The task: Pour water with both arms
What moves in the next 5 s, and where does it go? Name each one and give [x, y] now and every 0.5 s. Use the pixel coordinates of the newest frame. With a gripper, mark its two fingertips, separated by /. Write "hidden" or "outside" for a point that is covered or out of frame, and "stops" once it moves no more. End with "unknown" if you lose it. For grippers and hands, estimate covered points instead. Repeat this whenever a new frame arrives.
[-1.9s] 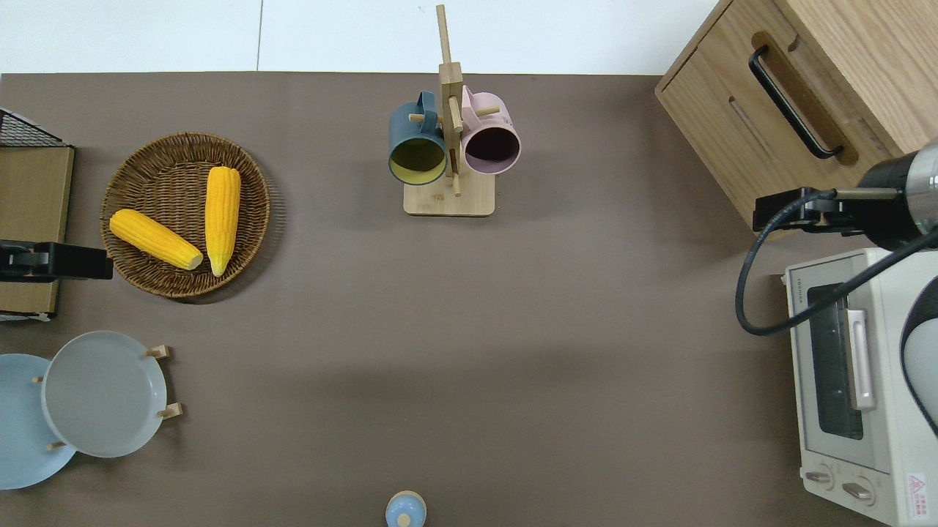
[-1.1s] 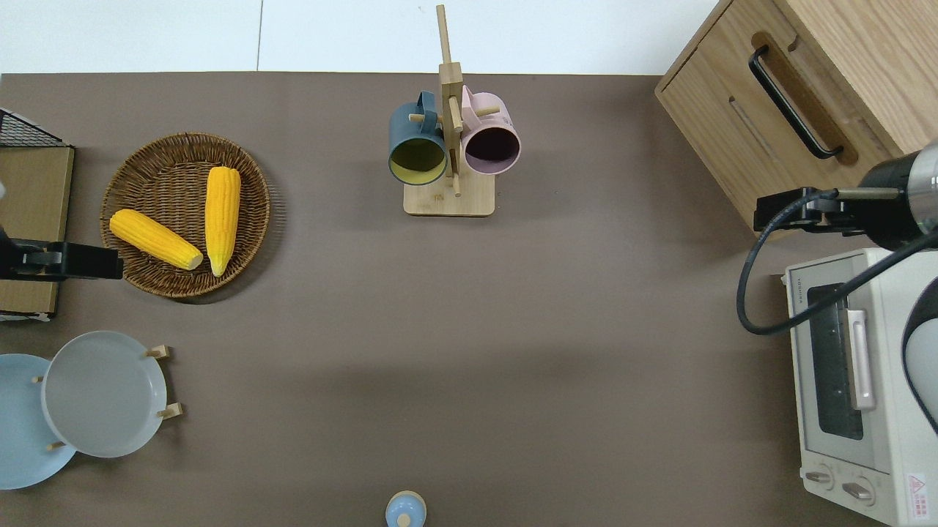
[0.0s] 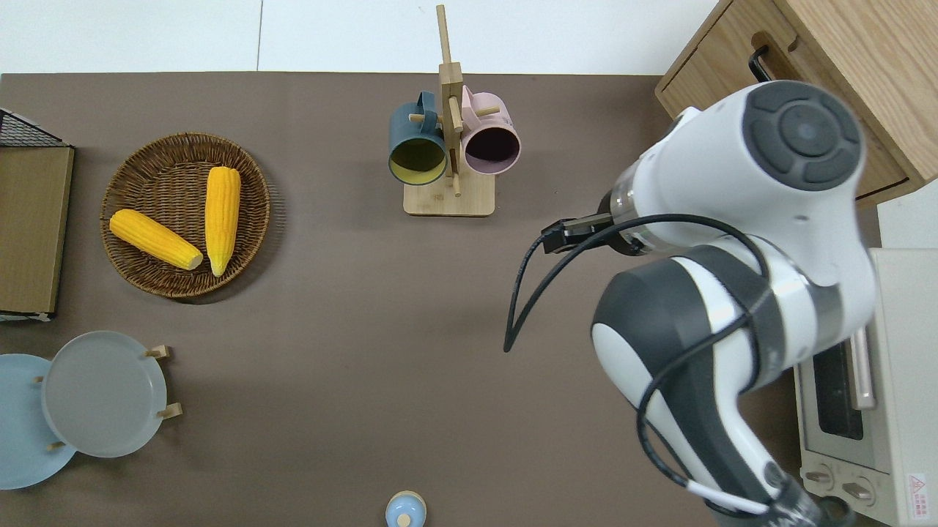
pink mug: [490, 135] [490, 135] [490, 135] [490, 135] [490, 135] [491, 132] [495, 127] [499, 121] [525, 106] [558, 93] [583, 157]
right gripper: [544, 247]/[542, 231] [509, 212]/[508, 198] [493, 188]/[491, 175] [490, 166]/[489, 152] [495, 157]/[495, 140] [496, 155]/[498, 137] [501, 151]/[504, 133] [506, 147]/[510, 130] [537, 132]/[543, 114] [573, 118]/[581, 100] [595, 172]/[603, 157]

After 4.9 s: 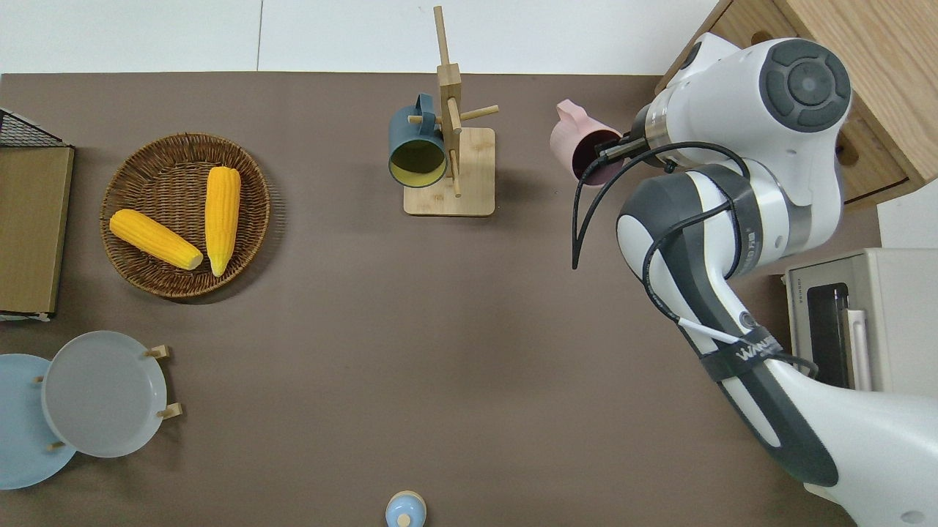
pink mug: [585, 145] [572, 236] [479, 285] [401, 290] [364, 277] [341, 278] [334, 280] [335, 276] stops
white and clear water bottle: hidden hidden [3, 246] [46, 292] [73, 306] [86, 314] [90, 316] [92, 316] [97, 316] [142, 316] [215, 323]
left gripper: outside outside outside [78, 317]/[86, 294] [109, 334]/[119, 309] [125, 343]/[135, 317] [127, 345]/[137, 319] [128, 346]/[138, 319] [134, 346]/[144, 319] [176, 348]/[186, 321] [244, 360]/[254, 331]
right gripper: [598, 162]/[605, 146] [575, 234]/[586, 225] [475, 274]/[490, 272] [393, 282]/[411, 280] [356, 271]/[373, 268] [335, 270]/[350, 267] [327, 273]/[341, 269] [317, 270]/[326, 260] [323, 261]/[323, 244] [443, 257]/[431, 240] [579, 260]/[567, 245]

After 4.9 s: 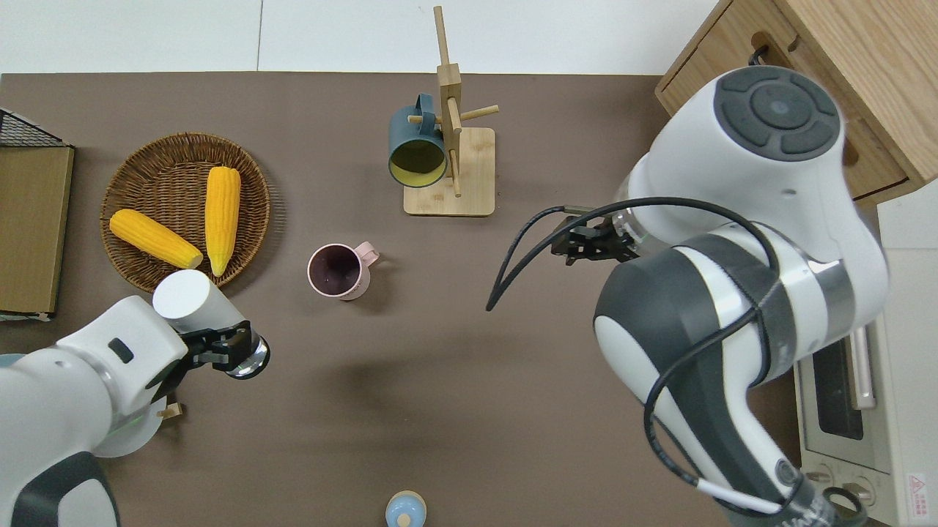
white and clear water bottle: [210, 322] [250, 331] [288, 338] [304, 329] [312, 331] [312, 332] [311, 331] [315, 334] stops
left gripper: [239, 359]/[249, 329] [276, 366]/[287, 339] [311, 372]/[322, 345] [326, 361]/[335, 336] [334, 360]/[344, 338] [337, 351]/[339, 330] [339, 340]/[331, 319] [341, 343]/[336, 321] [339, 346]/[334, 322] [334, 347]/[309, 328] [333, 347]/[297, 328]
right gripper: [566, 262]/[553, 247] [669, 247]/[660, 228] [762, 238]/[758, 214] [769, 259]/[766, 233] [760, 263]/[757, 237] stops

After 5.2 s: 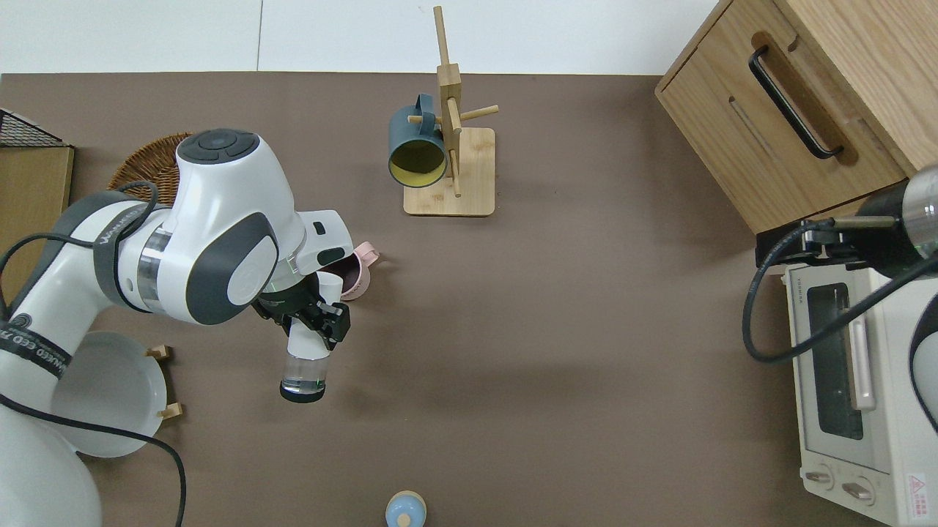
left gripper: [334, 346]/[296, 326] [325, 348]/[282, 329] [328, 342]/[286, 325] [332, 336]/[290, 319] [334, 334]/[292, 318] [334, 332]/[292, 318] [333, 332]/[289, 316] [330, 334]/[286, 318] [336, 337]/[296, 325] [348, 337]/[330, 322] [334, 344]/[328, 329]

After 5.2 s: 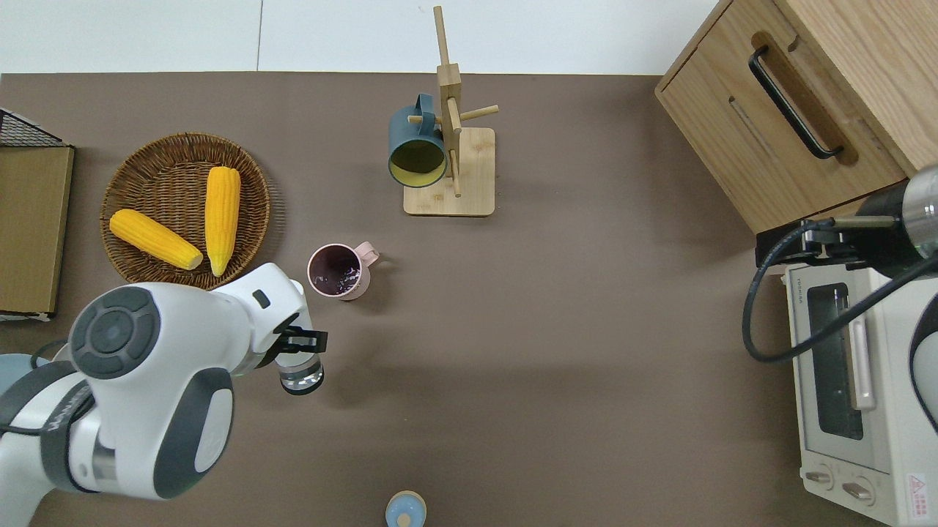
white and clear water bottle: [286, 337] [172, 283] [71, 237] [0, 220] hidden hidden hidden hidden hidden hidden hidden
left gripper: [324, 348]/[319, 334] [208, 295]/[205, 280] [154, 259]/[151, 244] outside outside outside outside outside outside outside outside

